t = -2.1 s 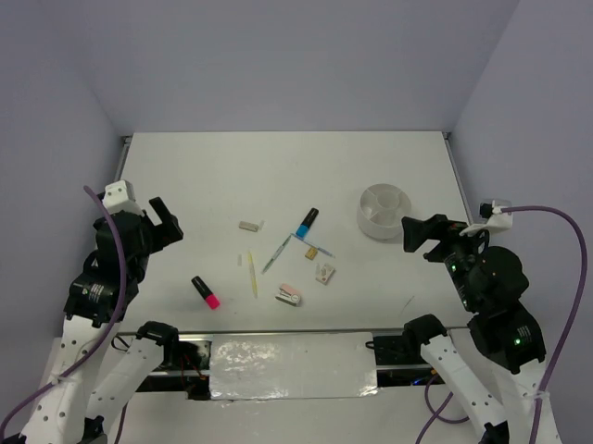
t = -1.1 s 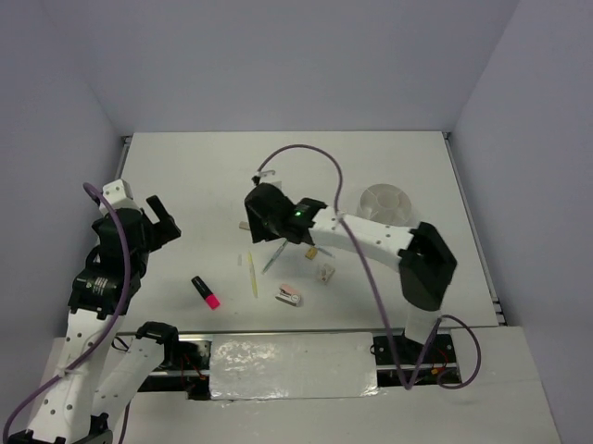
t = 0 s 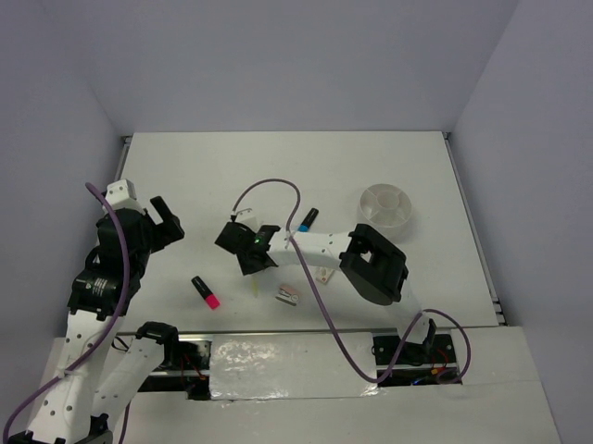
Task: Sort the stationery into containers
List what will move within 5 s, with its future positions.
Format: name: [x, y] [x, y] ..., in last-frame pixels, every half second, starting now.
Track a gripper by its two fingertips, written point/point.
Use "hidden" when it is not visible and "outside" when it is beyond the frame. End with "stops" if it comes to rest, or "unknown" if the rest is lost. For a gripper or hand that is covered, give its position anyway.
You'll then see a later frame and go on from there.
yellow pen: [252, 274] [254, 274] [272, 250] [299, 228] [311, 239] [310, 241] [311, 240] [312, 243] [304, 250] [276, 263] [256, 270]
pale yellow pen cap: hidden hidden hidden [239, 260] [239, 260] [239, 260] hidden hidden hidden [242, 202] [239, 199]
robot's left gripper: [142, 230]/[176, 217] [142, 230]/[176, 217] [160, 229]/[192, 218] [226, 258]/[248, 255] [229, 257]/[243, 256] [234, 257]/[241, 256] [240, 253]/[242, 253] [240, 254]/[242, 254] [242, 227]/[243, 227] [239, 195]/[241, 195] [236, 188]/[237, 188]
robot's right gripper: [250, 268]/[258, 265] [250, 271]/[253, 270] [259, 257]/[261, 257] [306, 225]/[309, 225] [306, 234]/[309, 234] [306, 235]/[308, 234] [306, 234]/[309, 233] [309, 234]/[311, 233] [303, 244]/[306, 244] [278, 259]/[280, 258] [254, 270]/[255, 268]

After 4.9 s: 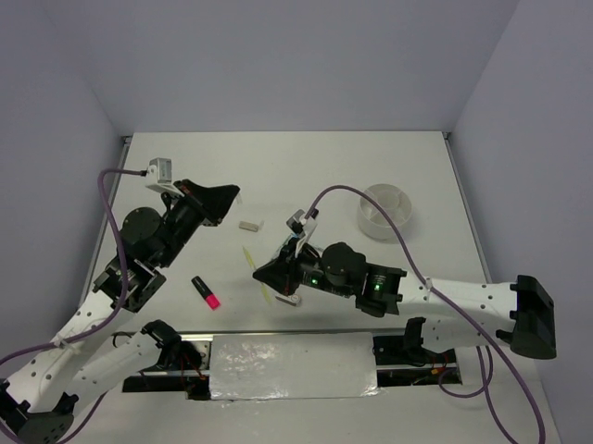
yellow pen: [257, 275] [254, 255] [254, 245] [255, 243] [256, 243] [256, 240] [256, 238] [254, 235] [252, 230] [251, 233] [250, 240]
pale yellow pen cap: [238, 198] [241, 202] [241, 203] [244, 204] [245, 206] [247, 208] [247, 209] [246, 205] [242, 198] [241, 202] [242, 211]
robot's left gripper: [235, 186]/[237, 186] [239, 191]/[240, 191] [237, 191]/[238, 191] [239, 192]/[240, 192] [241, 194]/[242, 194] [243, 198]/[244, 198] [244, 199]/[245, 198] [243, 200]/[251, 199] [253, 201]/[255, 202] [254, 206]/[256, 207] [255, 214]/[256, 217]
robot's right gripper: [254, 272]/[256, 271] [250, 250]/[252, 248] [252, 242]/[254, 241] [253, 241]/[255, 239] [253, 240]/[255, 239] [253, 237]/[255, 236] [253, 234]/[255, 233] [251, 231]/[253, 229] [248, 224]/[251, 223] [240, 228]/[257, 216] [236, 239]/[238, 236]

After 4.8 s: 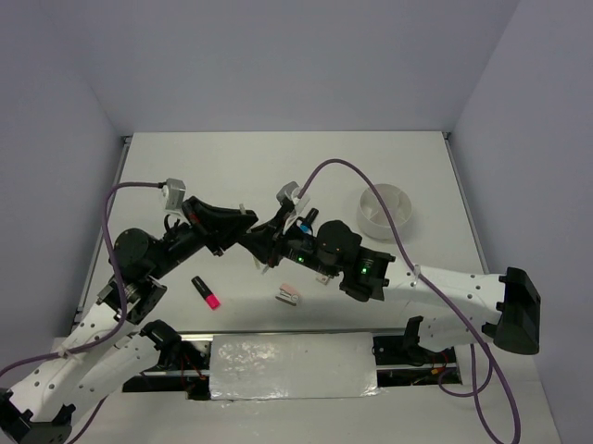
yellow pen: [250, 240] [250, 241] [252, 241] [251, 235] [245, 219] [237, 213] [247, 201] hidden hidden [390, 198] [390, 198]
pale yellow pen cap: [242, 210] [242, 212] hidden hidden hidden hidden [253, 169] hidden hidden hidden hidden
robot's left gripper: [254, 213]/[256, 215] [248, 202]/[259, 215] [244, 196]/[254, 205] [256, 202]/[257, 203] [247, 181]/[249, 182] [237, 178]/[240, 180] [240, 168]/[266, 177] [181, 183]/[215, 178] [197, 224]/[231, 224] [203, 225]/[236, 226] [206, 225]/[239, 227]
robot's right gripper: [237, 235]/[240, 233] [237, 239]/[239, 237] [239, 241]/[240, 238] [240, 238]/[241, 235] [231, 214]/[233, 211] [225, 215]/[227, 212] [225, 203]/[227, 201] [349, 167]/[351, 167] [392, 175]/[395, 176] [400, 180]/[402, 181] [387, 177]/[408, 186]

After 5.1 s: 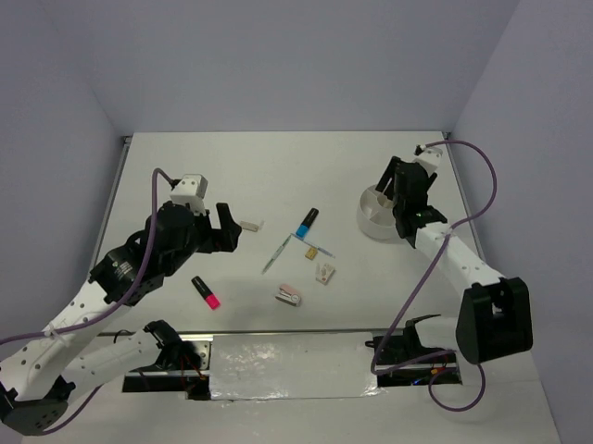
green-grey pen: [276, 254] [276, 254] [276, 254] [276, 254] [274, 254] [265, 235] [230, 230] [214, 238] stops
robot's left gripper: [207, 224]/[240, 227] [239, 241]/[268, 245] [261, 245]/[281, 251] [265, 252]/[279, 257] [272, 254]/[273, 255] [270, 242]/[272, 243] [227, 226]/[229, 226] [209, 242]/[212, 242] [213, 243]/[216, 244] stops
robot's right gripper: [387, 176]/[410, 185] [380, 167]/[404, 174] [350, 195]/[372, 194] [342, 202]/[363, 199] [338, 204]/[359, 200] [323, 216]/[343, 212] [309, 236]/[326, 233] [308, 251]/[318, 250] [313, 254]/[321, 254] [315, 260]/[322, 260] [315, 265]/[320, 265]

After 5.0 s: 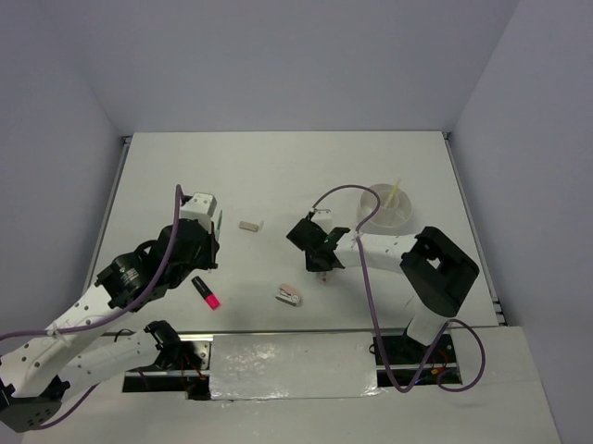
green-grey pen: [215, 241] [215, 241] [242, 246] [263, 250] [270, 253] [270, 253] [270, 253] [269, 250] [268, 250] [265, 247] [259, 246]
clear pen cap: hidden hidden [294, 214] [280, 205] [271, 209] [269, 213] [268, 214] [268, 214] [267, 216] [263, 220] [257, 216]
robot's left gripper: [215, 244]/[217, 244] [214, 243]/[216, 244] [240, 248]/[242, 248] [268, 255]/[269, 256] [270, 256]/[271, 257] [270, 256]/[271, 257] [270, 256]/[271, 257] [269, 254]/[270, 255] [268, 253]/[269, 254] [266, 250]/[267, 251] [260, 250]/[261, 251]
robot's right gripper: [315, 265]/[320, 265] [312, 265]/[313, 265] [295, 208]/[296, 208] [283, 190]/[284, 190] [272, 199]/[273, 199] [269, 203]/[270, 202] [269, 204]/[270, 203] [269, 204]/[269, 203] [267, 206]/[268, 205] [263, 211]/[264, 210] [257, 226]/[262, 221]

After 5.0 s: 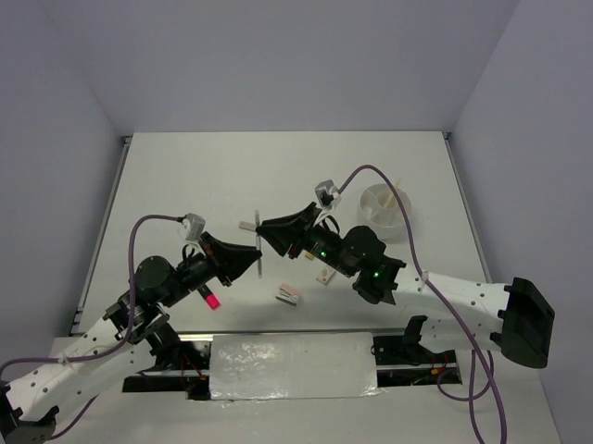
green-grey pen: [258, 246] [261, 244] [264, 242] [262, 248] [261, 252] [252, 235] [256, 235] [273, 198] [387, 161] hidden hidden
clear pen cap: [257, 216] [259, 216] [261, 215] hidden [253, 228] hidden hidden [270, 177] [397, 142] hidden hidden
robot's left gripper: [260, 250]/[261, 251] [258, 246]/[259, 247] [253, 241]/[268, 257] [243, 213]/[261, 226] [257, 218]/[260, 220] [261, 209]/[262, 210] [254, 211]/[255, 212] [236, 212]/[260, 221] [194, 214]/[226, 218] [193, 234]/[226, 238] [193, 234]/[226, 238]
robot's right gripper: [256, 226]/[262, 221] [250, 240]/[254, 234] [252, 239]/[253, 237] [256, 249]/[257, 246] [254, 251]/[256, 249] [245, 237]/[247, 234] [248, 233]/[250, 230] [264, 193]/[266, 191] [390, 156]/[393, 157] [402, 170]/[404, 171] [396, 185]/[399, 186]

